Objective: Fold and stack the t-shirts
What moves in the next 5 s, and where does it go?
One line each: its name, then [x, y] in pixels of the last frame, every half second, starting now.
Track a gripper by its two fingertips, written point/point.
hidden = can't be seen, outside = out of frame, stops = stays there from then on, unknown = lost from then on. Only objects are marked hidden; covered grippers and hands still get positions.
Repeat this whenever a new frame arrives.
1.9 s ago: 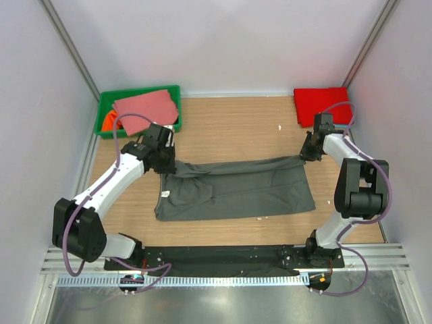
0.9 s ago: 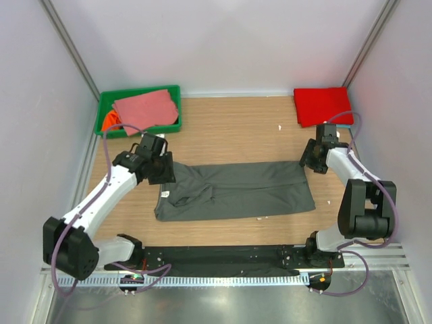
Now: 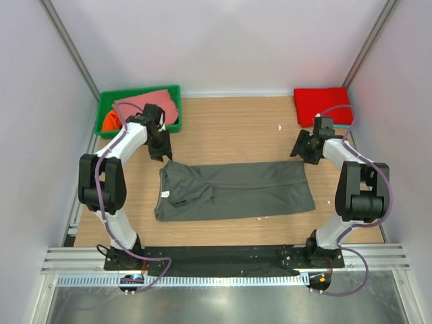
robot's left gripper: [164, 161]/[172, 159] [170, 163]/[176, 161] [167, 163]/[174, 161] [168, 163]/[168, 163] [166, 164]/[166, 164] [166, 164]/[166, 164] [164, 165]/[169, 164] [168, 189]/[178, 186] [173, 203]/[182, 200] [174, 204]/[182, 201] [178, 203]/[178, 203]
robot's right gripper: [292, 156]/[303, 161] [291, 157]/[302, 162] [290, 158]/[301, 162] [290, 156]/[302, 160] [292, 155]/[303, 159] [295, 159]/[306, 163] [296, 172]/[307, 179] [295, 171]/[307, 179] [293, 175]/[305, 183] stops

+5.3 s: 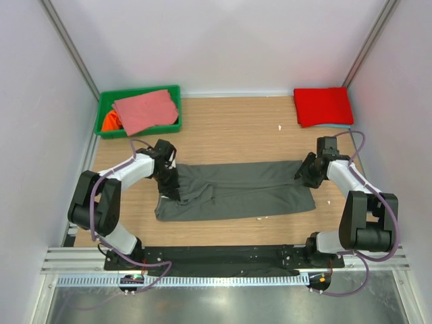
dark grey t-shirt: [234, 190] [234, 190] [234, 188] [235, 181] [236, 181] [236, 187] [235, 190] stops
robot's left gripper: [179, 199]/[179, 199] [180, 192]/[180, 192] [178, 163]/[178, 163] [174, 144]/[174, 144] [173, 147]/[173, 147] [173, 174]/[173, 174] [175, 185]/[175, 185] [173, 192]/[173, 192] [172, 198]/[172, 198] [172, 201]/[173, 201] [161, 178]/[173, 176]
robot's right gripper: [296, 178]/[304, 184] [299, 181]/[302, 184] [301, 162]/[301, 162] [297, 142]/[297, 142] [296, 139]/[296, 139] [297, 153]/[297, 153] [299, 165]/[299, 165] [301, 173]/[301, 173] [301, 177]/[301, 177] [301, 178]/[301, 178] [299, 165]/[308, 170]

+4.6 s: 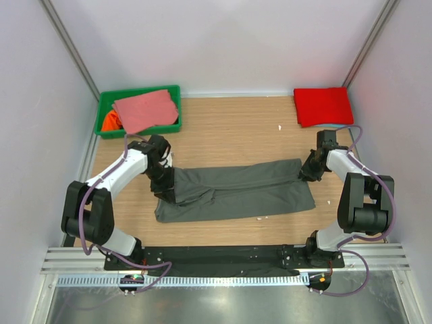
robot's left gripper: [171, 202]/[175, 201] [161, 173]/[170, 171] [163, 167]/[170, 165] [163, 168]/[170, 166] [166, 167]/[168, 167] [164, 167]/[164, 167] [159, 168]/[164, 167] [171, 164]/[178, 163] [193, 187]/[200, 188] [192, 202]/[200, 203] [182, 185]/[193, 184]
robot's right gripper: [300, 177]/[303, 179] [299, 159]/[308, 164] [297, 159]/[306, 164] [295, 159]/[304, 164] [295, 158]/[302, 162] [301, 159]/[301, 159] [300, 159]/[302, 160] [298, 152]/[306, 155] [283, 159]/[293, 162] [285, 172]/[294, 174] [279, 166]/[290, 167]

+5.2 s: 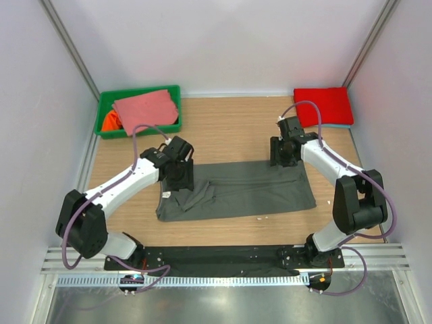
dark grey t-shirt: [235, 190] [235, 190] [235, 190] [235, 190] [235, 190] [235, 190] [235, 190] [236, 188] [240, 185] [257, 180] [257, 167]
robot's left gripper: [180, 190]/[192, 189] [179, 202]/[193, 201] [171, 197]/[192, 187] [178, 192]/[196, 177] [155, 189]/[169, 180] [151, 170]/[166, 165] [155, 170]/[167, 167] [162, 170]/[164, 170] [187, 148]/[187, 148] [221, 126]/[221, 126] [222, 104]/[233, 105]
robot's right gripper: [272, 165]/[283, 165] [262, 169]/[273, 168] [234, 182]/[250, 169] [235, 194]/[241, 174] [232, 184]/[245, 167] [259, 160]/[273, 156] [266, 156]/[276, 156] [265, 156]/[274, 156] [269, 147]/[279, 147] [278, 139]/[288, 140] [279, 139]/[288, 140]

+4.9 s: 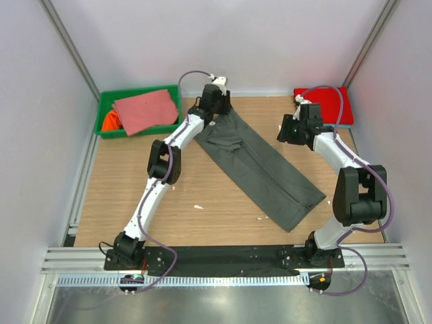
dark grey t-shirt: [257, 167] [257, 167] [257, 167] [257, 167] [257, 166] [251, 158] [249, 156] [249, 156] [249, 156] [249, 156] [243, 158]
robot's left gripper: [224, 105]/[231, 106] [210, 101]/[218, 101] [191, 125]/[198, 122] [188, 142]/[196, 138] [197, 133]/[197, 133] [202, 115]/[202, 115] [194, 107]/[207, 106] [227, 181]/[237, 176] [247, 208]/[254, 202] [254, 215]/[260, 210] [241, 216]/[241, 216]
robot's right gripper: [278, 138]/[288, 140] [280, 143]/[290, 144] [276, 148]/[285, 149] [275, 152]/[285, 152] [275, 153]/[285, 154] [275, 160]/[285, 161] [277, 168]/[292, 170] [282, 173]/[297, 176] [281, 169]/[297, 173] [280, 171]/[295, 175] [279, 177]/[291, 180]

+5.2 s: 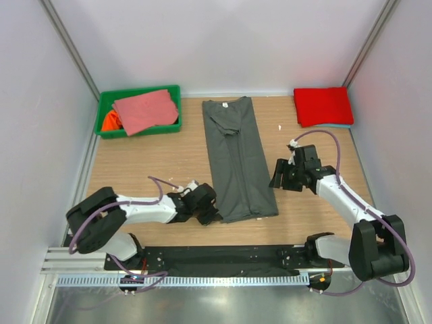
dark grey t-shirt: [238, 160] [228, 167] stops
robot's left gripper: [221, 217]/[221, 217] [194, 227]/[202, 224] [211, 212]/[219, 211] [233, 222]/[242, 222] [229, 222]/[238, 223] [233, 223]/[234, 223] [228, 226]/[232, 226] [214, 211]/[226, 211] [183, 223]/[196, 219] [190, 232]/[202, 225] [194, 229]/[203, 222]
robot's right gripper: [270, 185]/[282, 187] [255, 205]/[266, 206] [256, 217]/[264, 219] [256, 216]/[264, 219] [257, 216]/[264, 219] [257, 217]/[264, 220] [256, 219]/[263, 222] [254, 225]/[259, 227] [252, 225]/[255, 227] stops

